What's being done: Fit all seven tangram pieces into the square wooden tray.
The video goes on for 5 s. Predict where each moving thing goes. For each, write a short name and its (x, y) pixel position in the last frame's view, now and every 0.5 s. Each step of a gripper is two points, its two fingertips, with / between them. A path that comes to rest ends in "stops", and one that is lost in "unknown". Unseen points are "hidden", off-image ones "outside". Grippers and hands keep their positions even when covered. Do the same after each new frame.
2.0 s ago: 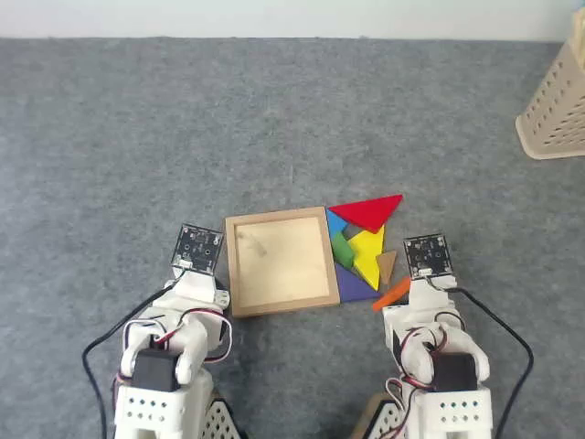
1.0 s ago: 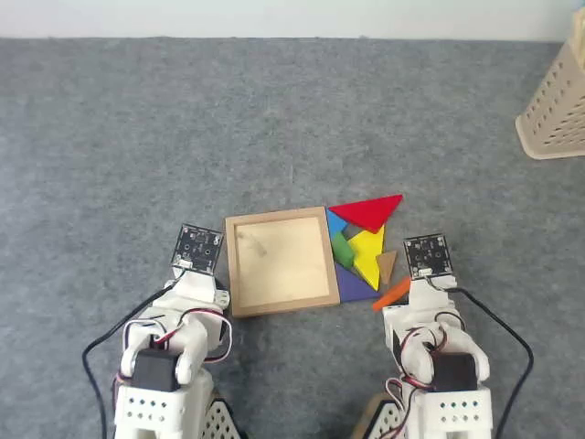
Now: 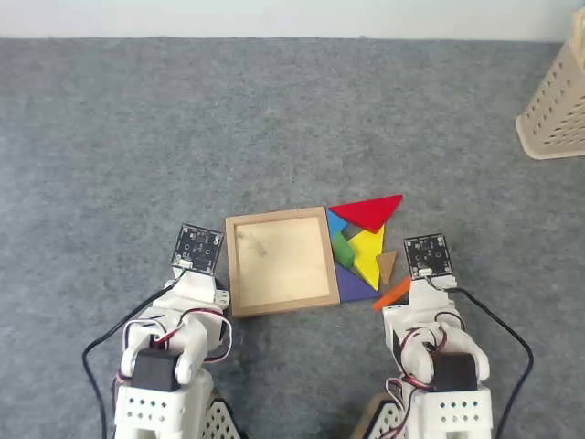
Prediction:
large yellow triangle: (368, 253) (368, 253) (368, 253) (368, 253) (368, 253) (368, 253) (368, 253) (368, 253) (368, 253) (377, 253) (380, 250)
right gripper: (409, 313)/(416, 312) (405, 313)/(413, 312) (390, 315)/(397, 313) (397, 309)/(404, 306) (424, 296)/(431, 294) (403, 261)/(409, 256) (374, 232)/(378, 226) (359, 238)/(361, 230) (357, 238)/(360, 231) (371, 233)/(374, 226) (377, 225)/(380, 217)

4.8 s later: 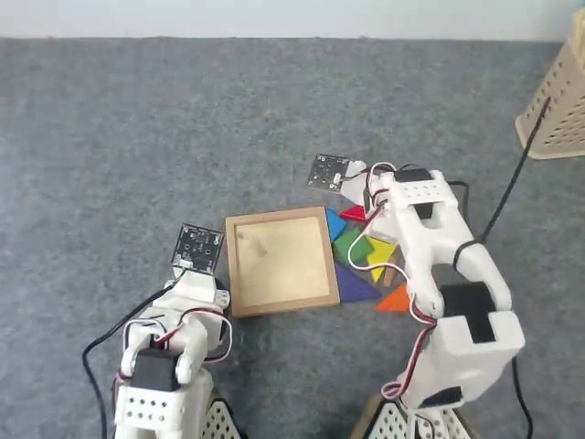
large red triangle: (378, 212) (378, 207) (378, 206) (378, 205) (378, 204) (378, 203) (378, 202) (373, 205) (367, 209) (362, 212) (363, 211)
small blue triangle: (335, 223) (335, 223) (335, 223) (335, 223) (335, 223) (335, 223) (335, 223) (335, 224) (334, 230) (334, 242) (334, 242)
right gripper: (378, 230)/(380, 223) (377, 217)/(380, 209) (377, 210)/(388, 195) (370, 197)/(389, 193) (367, 188)/(390, 192) (369, 186)/(392, 193) (372, 184)/(394, 194) (377, 183)/(398, 196) (381, 184)/(403, 195) (372, 191)/(395, 195) (341, 208)/(366, 206)

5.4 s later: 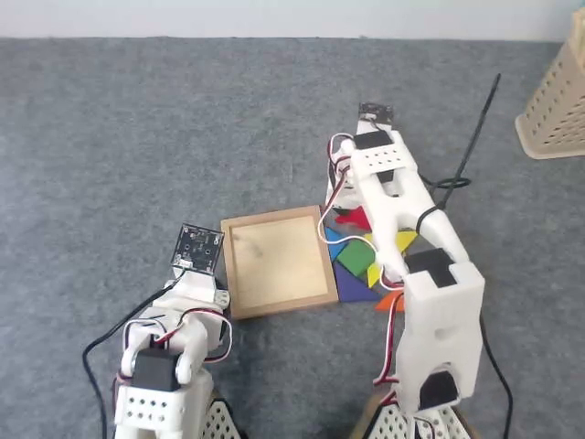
large red triangle: (368, 211) (378, 204) (388, 197) (392, 196) (388, 202) (385, 209) stops
right gripper: (349, 209)/(376, 209) (361, 200)/(388, 201) (374, 190)/(400, 193) (380, 186)/(405, 189) (376, 193)/(402, 190) (372, 200)/(398, 192) (368, 202)/(399, 196) (364, 212)/(399, 208) (367, 215)/(400, 212) (366, 210)/(400, 206) (364, 205)/(400, 200)

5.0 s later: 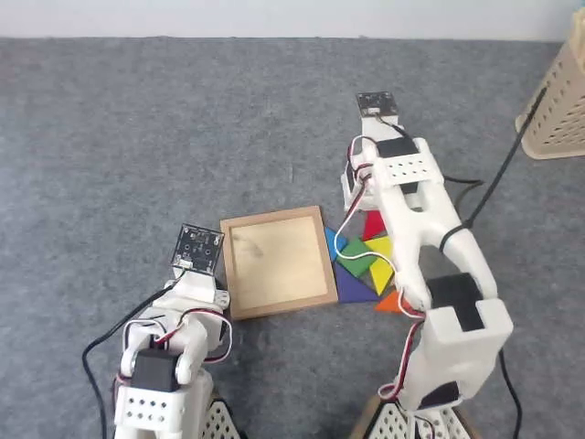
large red triangle: (381, 211) (382, 209) (381, 209) (380, 195) (384, 196) (382, 198) (379, 199) (362, 201) (313, 222) (281, 248) (278, 254)
right gripper: (364, 205)/(400, 200) (370, 217)/(402, 212) (371, 215)/(401, 211) (368, 203)/(398, 198) (374, 199)/(399, 186) (373, 203)/(397, 188) (370, 207)/(394, 193) (352, 207)/(377, 196) (305, 228)/(329, 218) (273, 254)/(297, 242) (268, 259)/(296, 246)

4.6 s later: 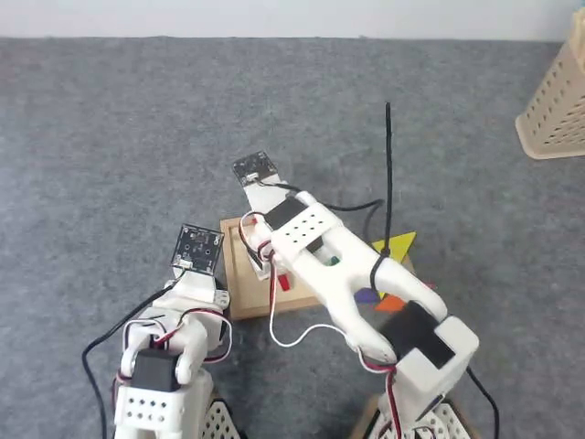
square wooden tray: (278, 262) (278, 262) (278, 262) (278, 262) (278, 262) (278, 262) (276, 263) (277, 263) (280, 262) (282, 262) (292, 258)
large red triangle: (276, 252) (278, 254) (288, 251) (293, 249) (277, 260) (259, 268) (253, 269) (254, 270) (257, 269) (260, 269) (269, 264)
purple triangle: (351, 287) (351, 287) (351, 287) (351, 287) (351, 287) (351, 287) hidden hidden hidden (357, 287) (363, 287)
right gripper: (269, 259)/(292, 247) (268, 259)/(296, 246) (282, 247)/(310, 235) (298, 238)/(319, 229) (284, 252)/(301, 244) (271, 262)/(284, 255) (273, 264)/(283, 259) (284, 260)/(293, 256) (301, 253)/(310, 248) (317, 245)/(326, 241) (333, 238)/(343, 235)

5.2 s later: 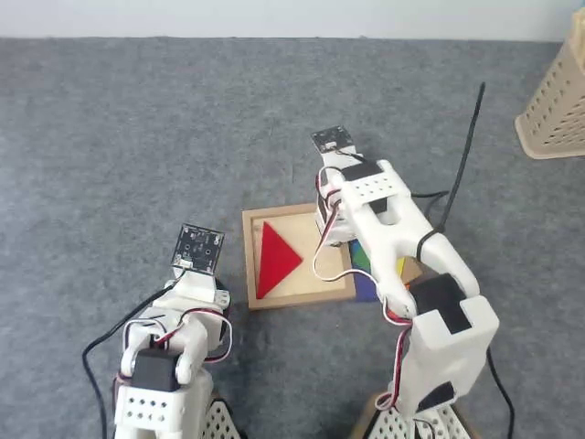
large yellow triangle: (394, 257) (395, 259) (396, 261) (396, 261) (395, 261) (395, 261) (400, 251) (399, 245) stops
right gripper: (340, 235)/(349, 232) (356, 241)/(368, 239) (373, 247)/(388, 245) (372, 247)/(389, 245) (372, 248)/(390, 246) (371, 248)/(391, 246) (383, 236)/(403, 235) (378, 225)/(400, 224) (378, 217)/(400, 215) (380, 217)/(401, 215) (368, 240)/(389, 235)

